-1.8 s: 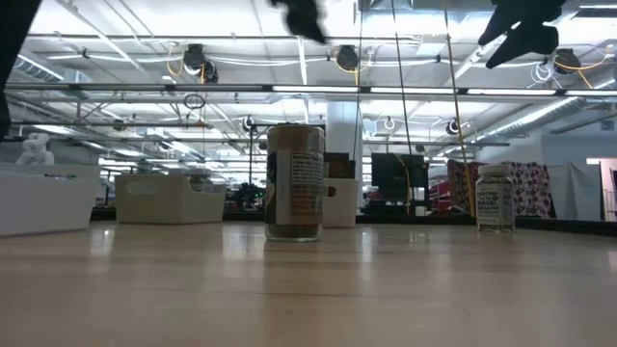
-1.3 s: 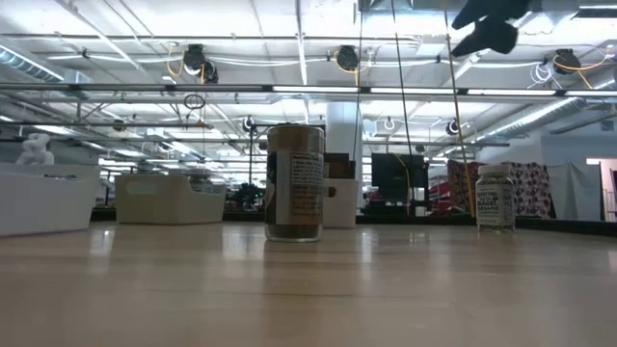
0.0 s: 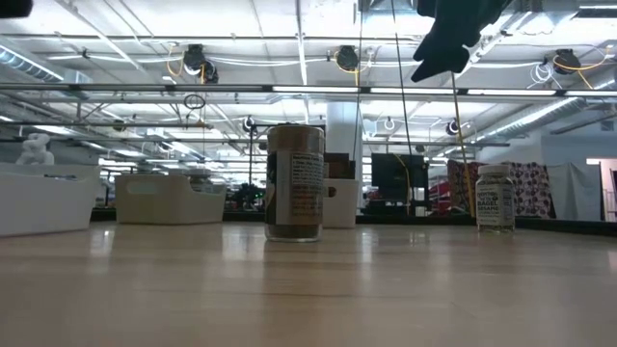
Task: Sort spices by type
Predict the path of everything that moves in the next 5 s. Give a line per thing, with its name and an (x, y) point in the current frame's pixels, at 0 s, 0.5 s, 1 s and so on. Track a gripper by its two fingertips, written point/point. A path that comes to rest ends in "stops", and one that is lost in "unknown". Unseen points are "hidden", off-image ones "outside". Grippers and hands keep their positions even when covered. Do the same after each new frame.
white-capped seasoning jar: hidden hidden hidden hidden hidden (117, 76) (147, 99) (178, 122) (186, 146) (180, 170) (180, 181)
robot's left gripper: outside outside outside outside outside (150, 59)/(119, 37) (210, 87)/(189, 87) (201, 105)/(180, 108) (195, 127)/(173, 126) (186, 153)/(163, 150) (188, 167)/(164, 165)

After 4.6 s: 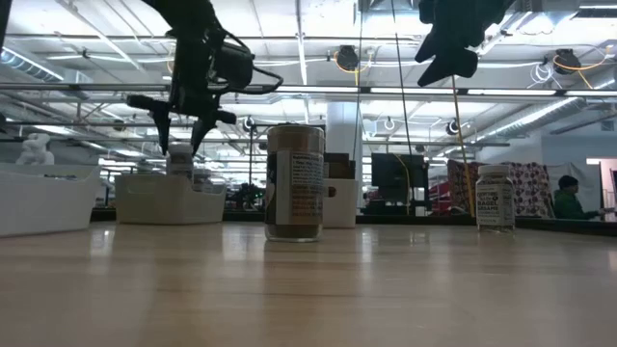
white-capped seasoning jar: (179, 174) (180, 183) (184, 190) stops
robot's left gripper: (189, 157)/(165, 155) (189, 167)/(166, 166) (198, 173)/(172, 172) (200, 170)/(176, 172) (200, 163)/(178, 164) (198, 143)/(178, 146) (197, 128)/(206, 123) (179, 154)/(201, 154) (179, 164)/(201, 166) (175, 172)/(197, 174) (179, 172)/(198, 174)

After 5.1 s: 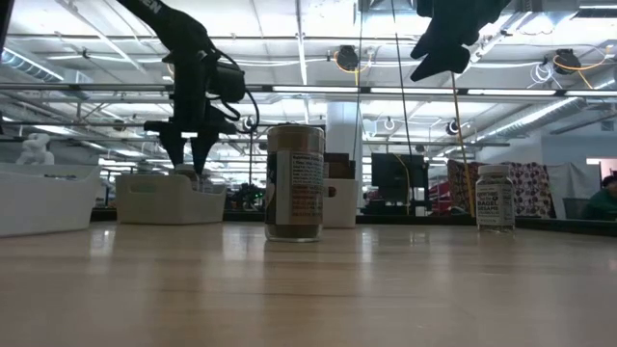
white-capped seasoning jar: (183, 192) (174, 192) (168, 193) stops
robot's left gripper: (179, 172)/(196, 174) (168, 172)/(178, 174) (163, 172)/(170, 175) (161, 172)/(169, 176) (151, 167)/(161, 170) (175, 139)/(185, 133) (268, 87)/(271, 68) (309, 37)/(312, 17) (328, 41)/(328, 20) stops
robot's right gripper: (411, 59)/(412, 78) (411, 59)/(413, 79) (413, 61)/(414, 80) (412, 60)/(414, 80) (412, 60)/(414, 80) (412, 60)/(414, 80) (418, 49)/(419, 77) outside outside outside outside

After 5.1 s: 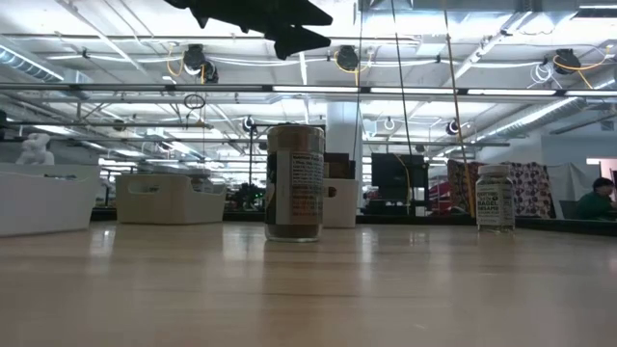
white-capped seasoning jar: hidden hidden hidden hidden (559, 111) (414, 154) (395, 188) (395, 194) stops
robot's left gripper: (331, 42)/(331, 21) (331, 41)/(332, 19) (331, 41)/(332, 20) (331, 41)/(332, 20) (331, 42)/(332, 19) (327, 51)/(330, 25) (324, 58)/(328, 30) (320, 67)/(325, 42) (319, 66)/(325, 41) (308, 40)/(313, 15) (357, 67)/(360, 45)
robot's right gripper: outside outside outside outside (574, 86)/(570, 93) (428, 138)/(422, 141) (405, 172)/(397, 173) (407, 174)/(394, 175) (411, 147)/(396, 151) (455, 118)/(448, 125) (475, 91)/(480, 107)

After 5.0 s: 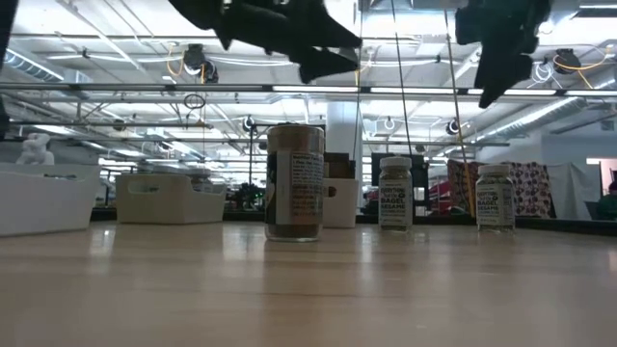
white-capped seasoning jar: (395, 194) (395, 194) (395, 194) (395, 194) (395, 195) (395, 195) (395, 195) (371, 136) (335, 108) (282, 128) (228, 148)
robot's left gripper: (357, 67)/(360, 45) (409, 114)/(411, 101) (414, 159)/(415, 153) (398, 175)/(399, 173) (400, 173)/(401, 172) (401, 173)/(402, 171) (401, 172)/(402, 171) (392, 131)/(392, 126) (330, 73)/(326, 62) (255, 81)/(251, 70) (210, 129)/(208, 123)
robot's right gripper: (475, 91)/(480, 107) (482, 85)/(489, 103) (483, 84)/(489, 103) (483, 84)/(489, 103) (478, 82)/(485, 101) (478, 82)/(485, 101) (478, 81)/(485, 101) (478, 81)/(485, 102) (472, 79)/(479, 99) (463, 75)/(471, 96) (454, 70)/(462, 93)

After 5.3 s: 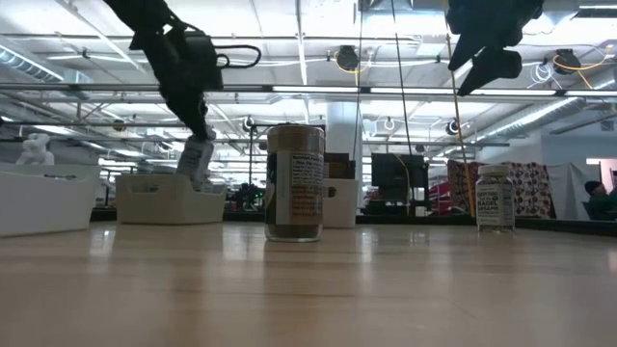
white-capped seasoning jar: (196, 160) (195, 170) (194, 181) (193, 188) (192, 193) stops
robot's left gripper: (208, 141)/(205, 137) (206, 161)/(202, 161) (204, 165)/(200, 168) (203, 170)/(199, 173) (201, 173)/(197, 178) (197, 174)/(193, 179) (197, 173)/(192, 180) (195, 171)/(188, 180) (202, 145)/(197, 153) (267, 111)/(267, 108) (341, 61)/(348, 49)
robot's right gripper: (451, 72)/(460, 94) (451, 72)/(460, 94) (451, 72)/(460, 94) (450, 72)/(460, 95) (450, 72)/(460, 95) (450, 72)/(460, 94) (451, 71)/(460, 94) (451, 70)/(461, 94) (451, 70)/(461, 94) (457, 81)/(467, 100) (487, 137)/(508, 137)

